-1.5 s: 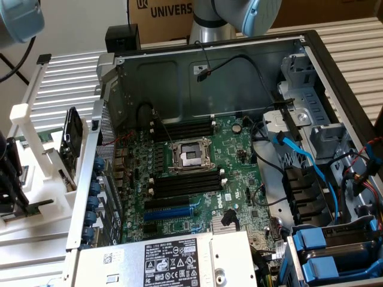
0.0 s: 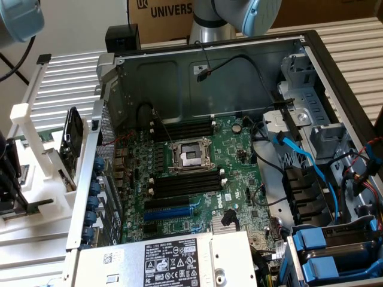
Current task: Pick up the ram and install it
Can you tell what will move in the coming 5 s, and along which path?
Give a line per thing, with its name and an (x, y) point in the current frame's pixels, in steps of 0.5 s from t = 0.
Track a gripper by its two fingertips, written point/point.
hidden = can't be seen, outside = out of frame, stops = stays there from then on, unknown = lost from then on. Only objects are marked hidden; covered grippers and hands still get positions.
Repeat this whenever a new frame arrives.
green RAM stick: (13, 212) (11, 204) (9, 196) (5, 187) (2, 170) (0, 149) (0, 133) (3, 121) (12, 112) (22, 103) (35, 94)
black two-finger gripper: (19, 213)/(21, 210) (14, 205)/(16, 201) (9, 196)/(11, 193) (4, 188)/(6, 184) outside outside outside (3, 121)/(4, 117) (12, 112)/(13, 108) (23, 103)/(25, 98) (36, 93)/(38, 89)

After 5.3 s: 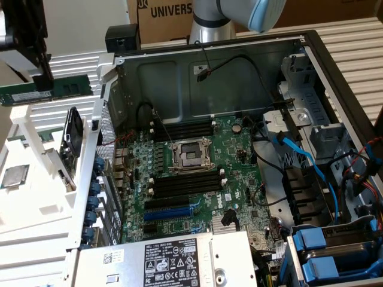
green RAM stick: (44, 91) (59, 87) (76, 83) (96, 80) (107, 78) (118, 76) (131, 73) (141, 70) (150, 68) (159, 67) (167, 66)
black two-finger gripper: (44, 90)/(46, 86) (60, 86)/(61, 82) (78, 83)/(80, 78) (98, 79)/(99, 75) (109, 77)/(110, 73) (121, 75)/(121, 71) (133, 72)/(134, 68) (144, 69)/(144, 65) (153, 68)/(153, 63) (162, 66)/(162, 62) (170, 65)/(170, 60)

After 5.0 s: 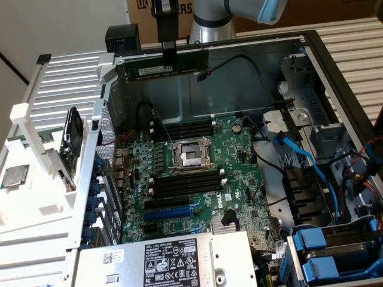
green RAM stick: (167, 66) (168, 68) (170, 70) (173, 74) (178, 79) (183, 85) (185, 91) (186, 97) (187, 102) (187, 108) (187, 113)
black two-finger gripper: (170, 65)/(170, 60) (171, 67)/(171, 63) (173, 69)/(173, 65) (176, 73)/(176, 69) (181, 79)/(181, 74) (186, 84)/(186, 80) (188, 90)/(188, 86) (189, 96)/(189, 92) (190, 102)/(190, 98) (190, 108)/(190, 103) (190, 113)/(190, 109)

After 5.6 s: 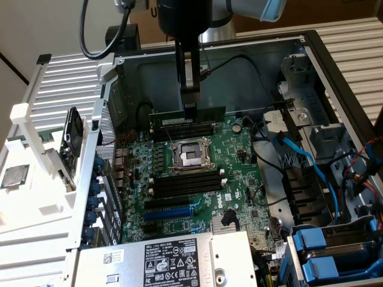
green RAM stick: (188, 118) (188, 123) (188, 129) (188, 135) (188, 141) (188, 146) (188, 151) (187, 156) (187, 160) (186, 162) (186, 164)
black two-finger gripper: (191, 118)/(191, 114) (191, 122)/(191, 118) (191, 128)/(191, 124) (191, 135)/(191, 130) (191, 141)/(191, 136) (191, 146)/(191, 141) (190, 151)/(190, 147) (190, 156)/(190, 152) (189, 160)/(189, 156) (189, 162)/(189, 158) (188, 165)/(188, 160)

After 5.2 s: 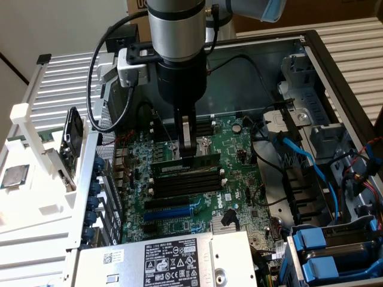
green RAM stick: (186, 165) (186, 165) (187, 167) (187, 168) (189, 169) (189, 170) (189, 171) (189, 171) (189, 171) stops
black two-finger gripper: (188, 166)/(188, 161) (189, 166)/(189, 162) (189, 167)/(189, 163) (190, 169)/(190, 164) (191, 170)/(191, 166) (192, 171)/(192, 167) (192, 172)/(192, 168) stops

